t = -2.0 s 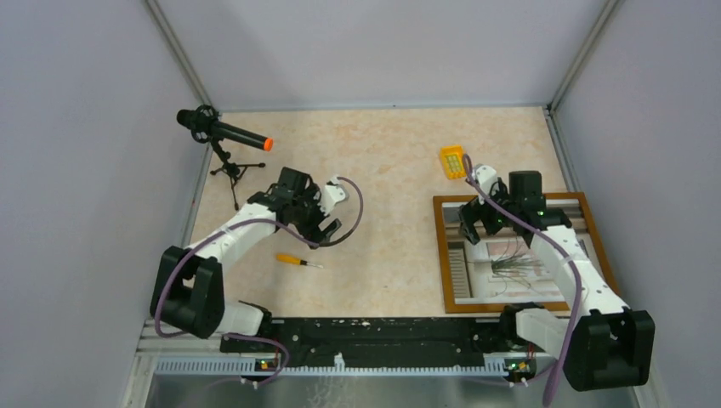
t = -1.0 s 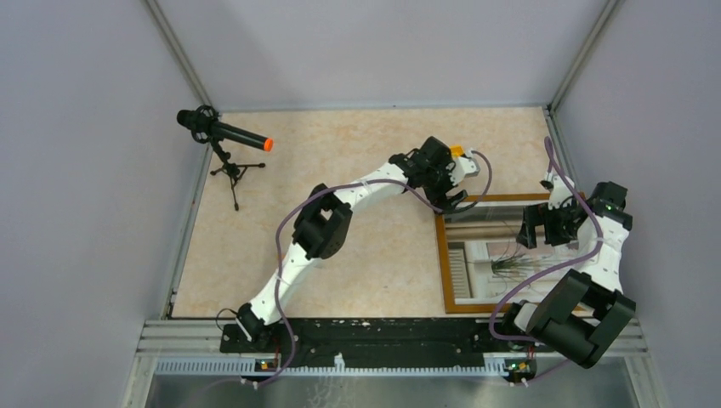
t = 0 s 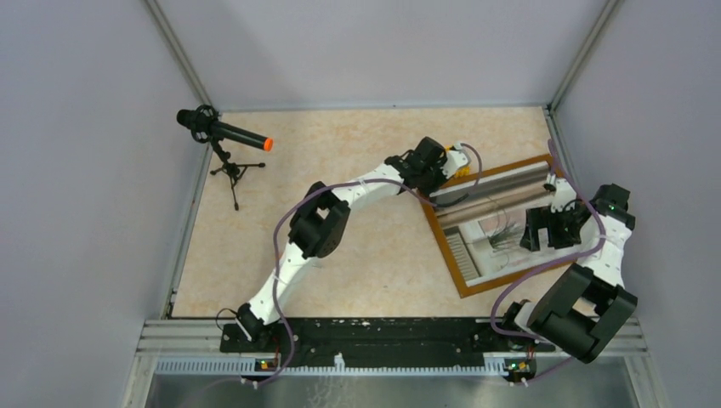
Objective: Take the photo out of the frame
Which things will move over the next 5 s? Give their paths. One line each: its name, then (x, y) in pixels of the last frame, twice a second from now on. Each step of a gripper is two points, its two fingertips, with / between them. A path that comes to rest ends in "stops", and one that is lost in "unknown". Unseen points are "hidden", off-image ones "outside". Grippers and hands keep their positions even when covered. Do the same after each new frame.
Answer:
wooden picture frame: (507, 223) (480, 193) (473, 186) (474, 184) (447, 178) (406, 187) (397, 194) (397, 194) (400, 196) (403, 199) (406, 201)
small yellow box: (456, 161) (431, 140) (421, 133) (414, 132) (377, 133) (337, 138) stops
robot's left gripper: (433, 188)/(433, 188) (399, 188)/(399, 188) (401, 200)/(401, 200) (405, 213)/(408, 215) (386, 219)/(396, 226) (348, 213)/(370, 230) (388, 238)/(390, 266) (399, 249)/(397, 266) (405, 259)/(405, 259) (417, 259)/(417, 261) (422, 261)/(422, 263)
robot's right gripper: (522, 243)/(552, 238) (537, 240)/(568, 246) (516, 226)/(541, 236) (515, 203)/(527, 206) (490, 184)/(499, 184) (453, 197)/(460, 196) (445, 214)/(459, 214) (461, 220)/(478, 225) (456, 222)/(468, 230) (452, 222)/(457, 232) (446, 225)/(446, 234)

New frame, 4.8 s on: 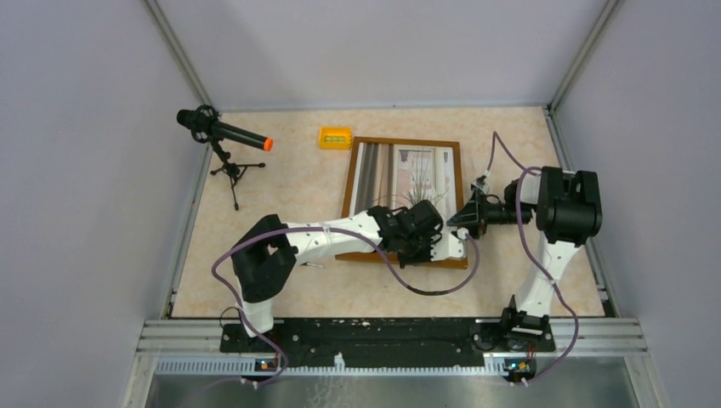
wooden picture frame: (404, 201) (411, 201) (427, 192) (477, 150) (499, 130) (477, 149) (455, 170) (444, 192) (437, 208) stops
robot's left gripper: (419, 261)/(419, 263) (424, 261)/(424, 265) (421, 229)/(423, 264) (389, 194)/(399, 226) (375, 183)/(390, 211) (355, 168)/(373, 191) (346, 168)/(366, 190) (345, 181)/(363, 203) (349, 195)/(364, 219) (356, 239)/(364, 266) (361, 239)/(371, 263)
robot's right gripper: (447, 223)/(447, 232) (445, 229)/(445, 232) (464, 217)/(465, 219) (501, 168)/(505, 170) (539, 132)/(545, 129) (480, 176)/(483, 171) (467, 205)/(470, 199) (442, 259)/(447, 234) (429, 252)/(438, 221) (473, 178)/(493, 165) (475, 180)/(495, 171)

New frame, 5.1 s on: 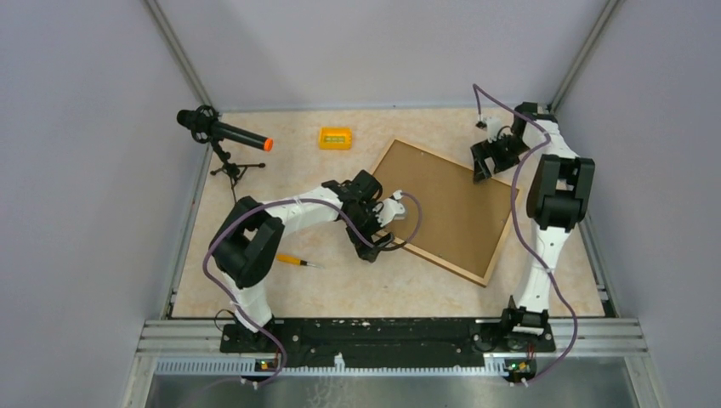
wooden picture frame: (437, 208) (432, 208) (413, 214) (402, 218) stops
orange-handled screwdriver: (297, 261) (297, 261) (297, 261) (297, 261) (297, 261) hidden hidden (363, 232) (375, 218) (390, 203) (394, 178)
robot's left gripper: (362, 237)/(373, 260) (353, 207)/(370, 225) (350, 200)/(367, 216) (340, 204)/(352, 228) (288, 245)/(292, 277) (284, 249)/(284, 271) (290, 252)/(289, 254) (323, 220)/(323, 220) (359, 203)/(359, 203) (366, 194)/(364, 201) (337, 130)/(353, 165)
robot's right gripper: (474, 182)/(493, 173) (472, 211)/(488, 201) (457, 260)/(469, 247) (450, 244)/(464, 234) (441, 220)/(452, 205) (431, 216)/(441, 201) (421, 216)/(430, 201) (407, 206)/(413, 194) (392, 230)/(393, 223) (390, 225)/(390, 225) (402, 198)/(402, 198)

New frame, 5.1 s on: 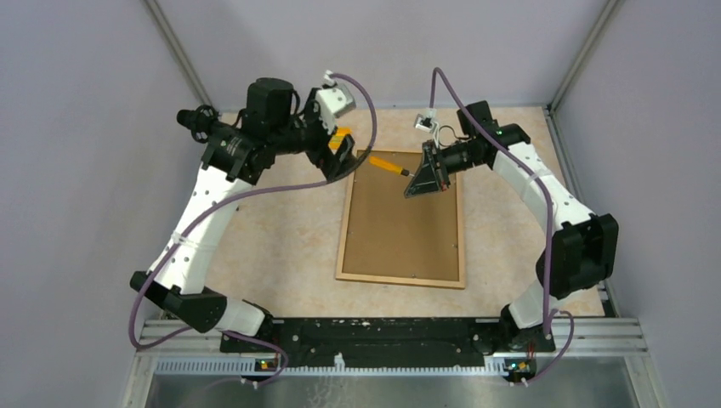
orange-handled screwdriver: (395, 169) (401, 169) (399, 175) (392, 184) (392, 187) (390, 186) (390, 185) (390, 187) (390, 189) (375, 192) (349, 207)
robot's left gripper: (338, 131)/(358, 161) (364, 150)/(370, 160) (357, 173)/(367, 170) (367, 180)/(368, 184) (383, 185)/(382, 188) (385, 182)/(385, 183) (385, 185)/(385, 186) (384, 183)/(385, 185) (384, 183)/(384, 184) (372, 187)/(373, 189) (347, 208)/(349, 210)
robot's right gripper: (404, 195)/(404, 195) (408, 195)/(408, 195) (407, 198)/(407, 198) (399, 210)/(399, 210) (395, 211)/(395, 211) (393, 210)/(393, 210) (392, 210)/(392, 210) (392, 212)/(392, 212) (393, 213)/(393, 213) (415, 203)/(422, 194) (420, 261)/(426, 239)

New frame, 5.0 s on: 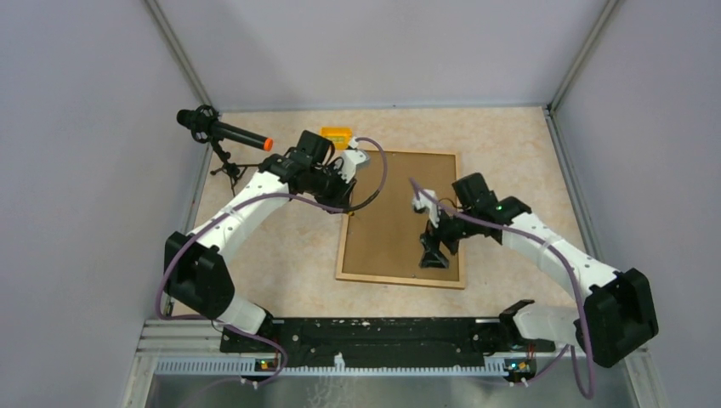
wooden picture frame: (402, 218) (402, 218) (403, 210) (402, 202) stops
robot's right gripper: (420, 262)/(426, 240) (417, 287)/(417, 261) (420, 272)/(421, 258) (420, 263)/(421, 254) stops

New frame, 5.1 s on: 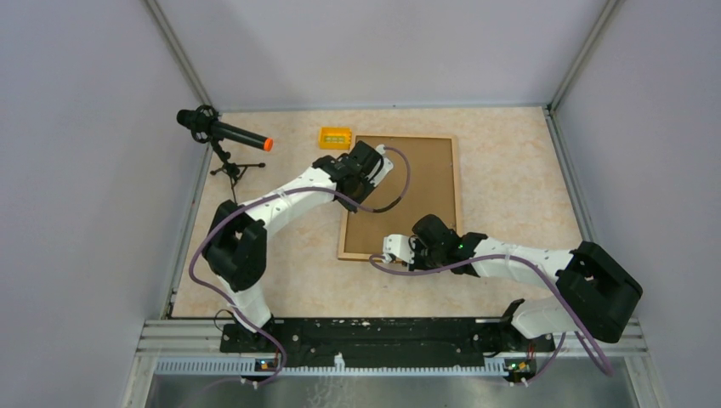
orange-handled screwdriver: hidden (354, 203) (354, 200) (358, 203) (347, 172) hidden hidden hidden hidden hidden hidden
robot's left gripper: (348, 203)/(351, 206) (349, 202)/(352, 205) (352, 203)/(355, 205) (362, 205)/(365, 208) (346, 174)/(348, 177) (347, 170)/(350, 173) (345, 170)/(348, 173) (343, 168)/(346, 171) (342, 173)/(344, 177) (343, 168)/(346, 171) (344, 167)/(346, 170)
robot's right gripper: (420, 260)/(420, 256) (420, 260)/(420, 256) (420, 260)/(420, 256) (419, 261)/(420, 255) (420, 236)/(431, 211) (442, 195)/(460, 190) (447, 197)/(457, 196) (449, 200)/(452, 200) stops

